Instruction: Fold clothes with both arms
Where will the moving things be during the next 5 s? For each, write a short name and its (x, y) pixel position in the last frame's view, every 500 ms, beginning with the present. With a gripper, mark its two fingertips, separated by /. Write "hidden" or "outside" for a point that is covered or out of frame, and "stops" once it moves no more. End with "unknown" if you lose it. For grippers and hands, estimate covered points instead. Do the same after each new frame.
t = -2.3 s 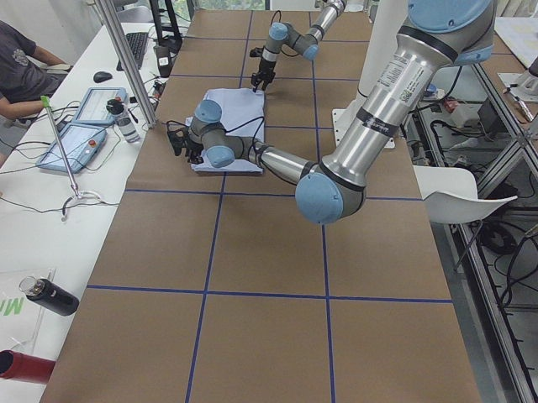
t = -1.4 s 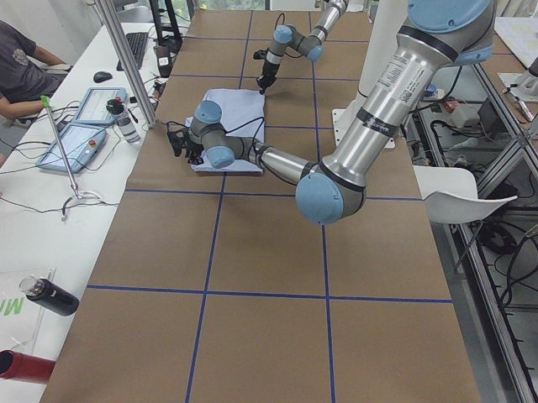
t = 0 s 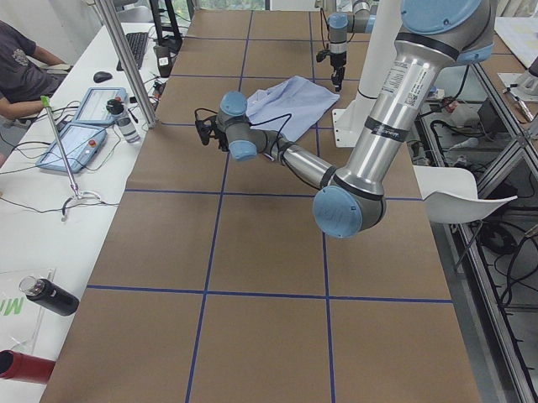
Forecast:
light blue shirt: (282, 112) (282, 112) (282, 112) (282, 112) (282, 112) (276, 114) (270, 117) (262, 121) (253, 125) stops
robot's left gripper: (219, 148)/(216, 140) (247, 154)/(242, 143) (267, 160)/(262, 150) (274, 165)/(268, 155) (276, 161)/(270, 152) (273, 158)/(272, 156) (247, 153)/(247, 153) (204, 148)/(204, 148) (194, 141)/(193, 140) (195, 142)/(192, 130) (198, 145)/(194, 132)
robot's right gripper: (338, 91)/(338, 91) (320, 81)/(326, 77) (291, 78)/(301, 76) (287, 80)/(297, 78) (287, 80)/(297, 78) (286, 80)/(296, 78) (286, 80)/(296, 78) (286, 80)/(296, 78) (285, 83)/(295, 81) (290, 94)/(299, 90) (298, 105)/(301, 94)

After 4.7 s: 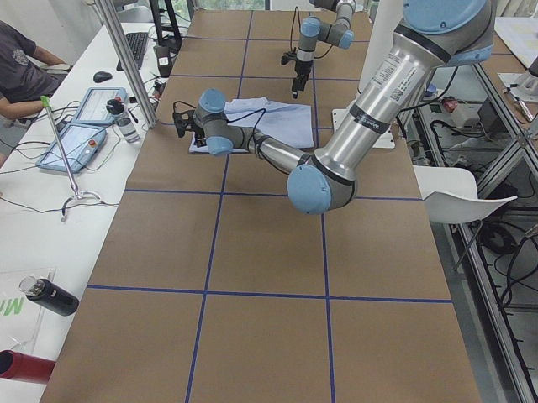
robot's right gripper: (295, 99)/(301, 91) (298, 108)/(298, 97) (290, 106)/(289, 93) (278, 96)/(277, 83) (266, 96)/(265, 83) (256, 105)/(256, 92) (252, 101)/(252, 88) (251, 98)/(250, 85) (257, 99)/(260, 87) (271, 102)/(282, 95) (286, 103)/(299, 101)

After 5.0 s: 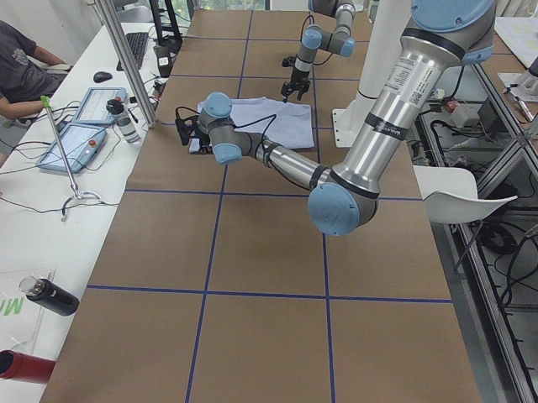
robot's left gripper: (201, 151)/(196, 138) (201, 151)/(196, 138) (201, 151)/(196, 138) (201, 150)/(196, 137) (200, 150)/(196, 137) (200, 149)/(196, 136) (224, 140)/(219, 127) (278, 142)/(271, 131) (304, 151)/(297, 141) (312, 149)/(304, 140) (313, 150)/(307, 141)
robot's right gripper: (285, 103)/(298, 100) (294, 106)/(306, 105) (298, 110)/(310, 108) (301, 112)/(312, 110) (305, 112)/(307, 112) stops

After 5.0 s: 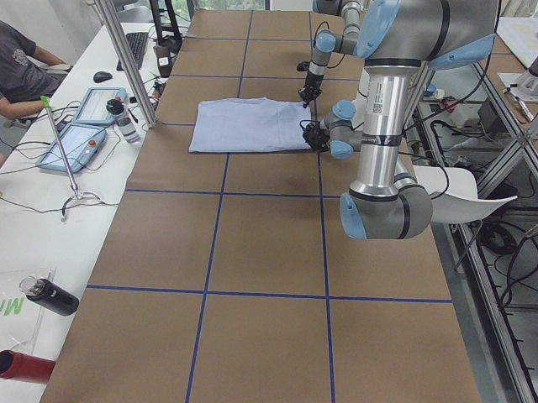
light blue shirt: (252, 125) (252, 125) (252, 125) (258, 124) (266, 123) (263, 124) (261, 124) (254, 124) (245, 124) (239, 124) (233, 124)
robot's left gripper: (313, 150)/(307, 142) (311, 147)/(308, 144) (309, 137)/(309, 136) (316, 127)/(316, 127) (325, 115)/(325, 115) (319, 109)/(319, 109) (289, 105)/(289, 105) (261, 107)/(260, 107) (240, 112)/(240, 112) (227, 111)/(227, 111) (219, 116)/(219, 116)
robot's right gripper: (305, 108)/(305, 108) (305, 108)/(305, 108) (306, 107)/(306, 107) (313, 103)/(314, 102) (321, 92)/(322, 92) (311, 88)/(311, 88) (287, 86)/(288, 86) (266, 83)/(266, 83) (250, 85)/(251, 85) (236, 85)/(236, 85) (228, 88)/(229, 88)

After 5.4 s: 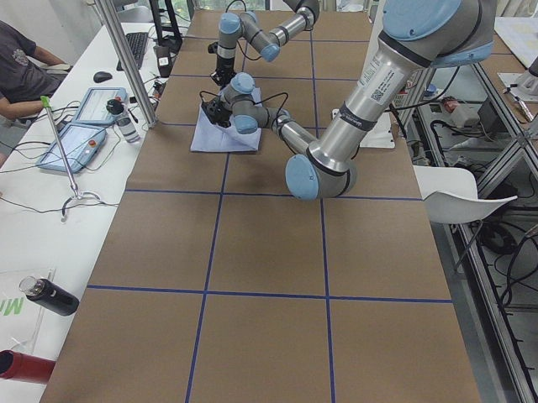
robot's left gripper: (214, 123)/(214, 123) (211, 129)/(211, 128) (206, 134)/(206, 133) (196, 141)/(191, 132) (196, 149)/(192, 138) (211, 181)/(214, 170) (220, 226)/(227, 214) (225, 257)/(234, 243) (229, 272)/(244, 249) (229, 268)/(245, 243) (223, 255)/(240, 231)
robot's right gripper: (223, 92)/(223, 92) (219, 98)/(219, 98) (215, 103)/(218, 102) (201, 96)/(215, 91) (204, 86)/(217, 81) (221, 60)/(229, 54) (245, 37)/(245, 29) (267, 26)/(265, 18) (272, 25)/(270, 18) (270, 27)/(268, 20) (267, 26)/(265, 19)

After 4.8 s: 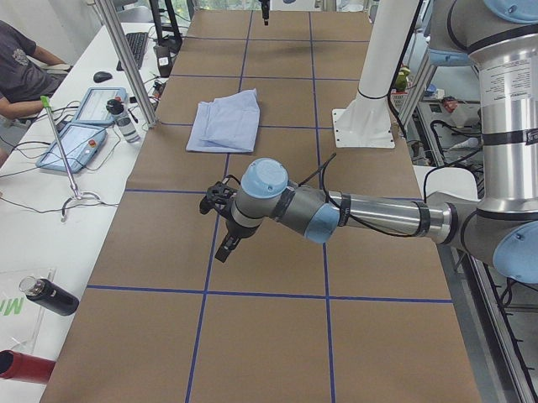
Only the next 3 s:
robot's left gripper: (222, 257)/(239, 233) (227, 256)/(244, 232) (229, 260)/(245, 235) (231, 265)/(246, 240) (231, 269)/(247, 243) (230, 267)/(246, 241) (229, 263)/(245, 238)

